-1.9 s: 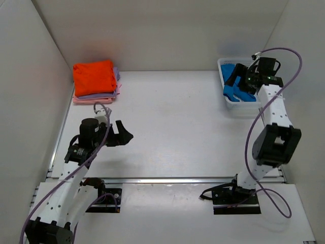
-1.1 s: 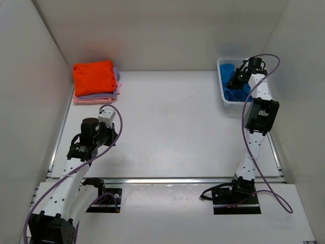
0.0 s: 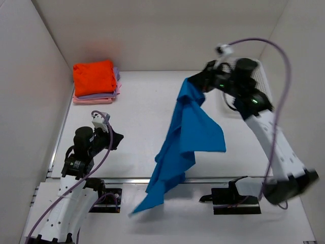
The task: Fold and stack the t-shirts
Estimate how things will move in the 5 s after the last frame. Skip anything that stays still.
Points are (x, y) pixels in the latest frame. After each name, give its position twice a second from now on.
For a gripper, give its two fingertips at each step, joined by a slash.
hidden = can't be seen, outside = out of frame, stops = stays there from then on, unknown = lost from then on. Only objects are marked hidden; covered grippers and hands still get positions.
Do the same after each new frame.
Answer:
blue t-shirt: (182, 142) (164, 149) (164, 149) (163, 150) (150, 127) (139, 106) (148, 118) (153, 123) (155, 124) (156, 124) (165, 106)
robot's left gripper: (123, 135)/(123, 135) (125, 143)/(131, 144) (131, 152)/(138, 152) (138, 154)/(138, 154) (113, 96)/(113, 96) (88, 62)/(88, 62) (123, 59)/(129, 59) (119, 117)/(131, 117) (118, 160)/(130, 157) (125, 162)/(127, 161) (118, 87)/(118, 87)
robot's right gripper: (188, 78)/(189, 78) (182, 104)/(192, 103) (190, 133)/(203, 133) (197, 137)/(198, 137) (218, 95)/(219, 95) (229, 101)/(230, 101) (209, 116)/(211, 116) (204, 120)/(205, 120) (201, 117)/(202, 117) (202, 114)/(203, 114) (217, 106)/(218, 106)

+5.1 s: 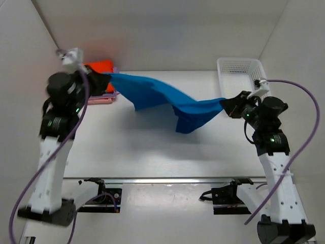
blue t-shirt: (168, 101) (151, 122) (152, 106) (159, 79) (167, 119) (170, 120) (172, 119) (172, 117) stops
robot's left gripper: (109, 75)/(109, 75) (98, 62)/(98, 62) (108, 51)/(108, 51) (107, 79)/(107, 79) (127, 151)/(127, 151) (126, 135)/(126, 135) (128, 113)/(128, 113) (129, 103)/(132, 102) (123, 113)/(129, 110) (122, 130)/(130, 127) (124, 127)/(124, 127)
robot's right gripper: (221, 101)/(222, 101) (222, 81)/(223, 81) (205, 67)/(206, 67) (223, 79)/(224, 79) (208, 152)/(209, 152) (213, 152)/(214, 153) (215, 148)/(216, 148) (215, 143)/(217, 145) (221, 135)/(228, 139) (213, 149)/(218, 151) (215, 153)/(216, 154)

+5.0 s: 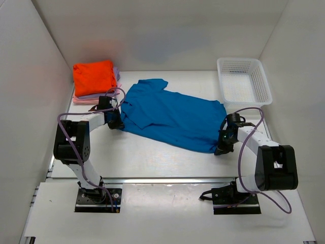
blue t-shirt: (173, 116) (172, 117) (167, 126) (165, 129) (164, 131) (163, 135) (162, 138) stops
robot's left gripper: (123, 127)/(123, 127) (122, 129)/(122, 129) (120, 142)/(120, 142) (111, 146)/(120, 144) (123, 133)/(128, 131) (120, 146)/(126, 144) (114, 138)/(123, 135) (116, 105)/(125, 103) (119, 100)/(128, 99) (122, 103)/(128, 102) (125, 104)/(125, 104)
robot's right gripper: (216, 153)/(217, 154) (221, 151)/(222, 151) (225, 155)/(226, 155) (226, 149)/(232, 151) (204, 132)/(207, 133) (201, 139)/(205, 140) (201, 142)/(207, 144) (203, 117)/(211, 118) (203, 118)/(212, 119) (204, 114)/(213, 116) (203, 114)/(215, 117)

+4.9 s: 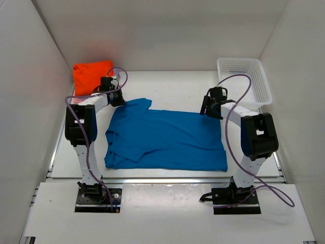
blue t-shirt: (162, 138) (163, 138) (164, 138) (165, 143) (165, 146) stops
robot's left gripper: (125, 104)/(125, 104) (125, 101)/(125, 101) (123, 102)/(123, 102) (118, 115)/(118, 115) (116, 127)/(116, 127) (113, 134)/(113, 134) (108, 140)/(113, 139) (117, 134)/(122, 133) (126, 135)/(130, 133) stops
robot's right gripper: (203, 114)/(215, 117) (210, 115)/(213, 116) (211, 115)/(212, 115) (214, 121)/(215, 121) (213, 133)/(214, 134) (214, 140)/(215, 141) (216, 144)/(219, 145) (215, 134)/(219, 136) (214, 137)/(221, 138) (220, 133)/(226, 135) (220, 137)/(222, 138)

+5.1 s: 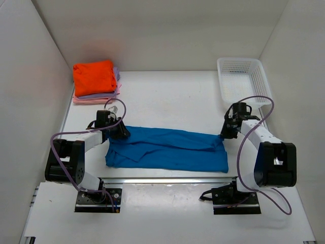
blue t-shirt: (165, 148) (167, 147) (167, 148) (170, 145) (168, 130) (165, 129) (165, 129) stops
robot's left gripper: (126, 135)/(130, 134) (124, 136)/(128, 134) (123, 134)/(127, 133) (134, 129)/(138, 128) (164, 95)/(167, 94) (163, 90)/(165, 88) (154, 82)/(156, 80) (153, 116)/(161, 114) (139, 167)/(147, 165) (152, 171)/(155, 171) (147, 174)/(147, 174)
robot's right gripper: (220, 136)/(221, 137) (221, 122)/(223, 123) (221, 119)/(224, 120) (209, 134)/(210, 135) (181, 157)/(182, 158) (177, 155)/(178, 155) (178, 149)/(182, 151) (201, 144)/(207, 146) (190, 163)/(197, 164) (187, 166)/(189, 166) (188, 178)/(189, 179)

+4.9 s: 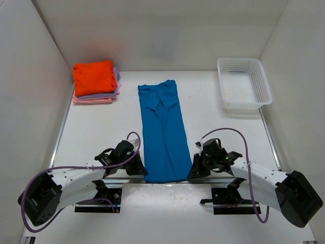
blue t-shirt: (164, 132) (163, 122) (162, 115) (162, 114) (162, 114) (160, 114) (159, 124) (159, 122) (159, 119) (158, 119) (144, 103)
robot's left gripper: (147, 173)/(147, 173) (144, 155)/(144, 155) (139, 118)/(144, 113) (142, 146)/(149, 142) (149, 141)/(149, 141) (144, 147)/(144, 147) (140, 164)/(140, 164) (135, 101)/(142, 95) (133, 121)/(141, 114) (140, 120)/(140, 120) (132, 86)/(132, 86)
robot's right gripper: (188, 177)/(189, 177) (183, 155)/(184, 155) (178, 106)/(183, 108) (187, 140)/(193, 142) (182, 137)/(183, 138) (183, 134)/(184, 134) (183, 160)/(184, 161) (177, 96)/(181, 98) (186, 113)/(191, 116) (192, 113)/(196, 115) (193, 114)/(196, 116)

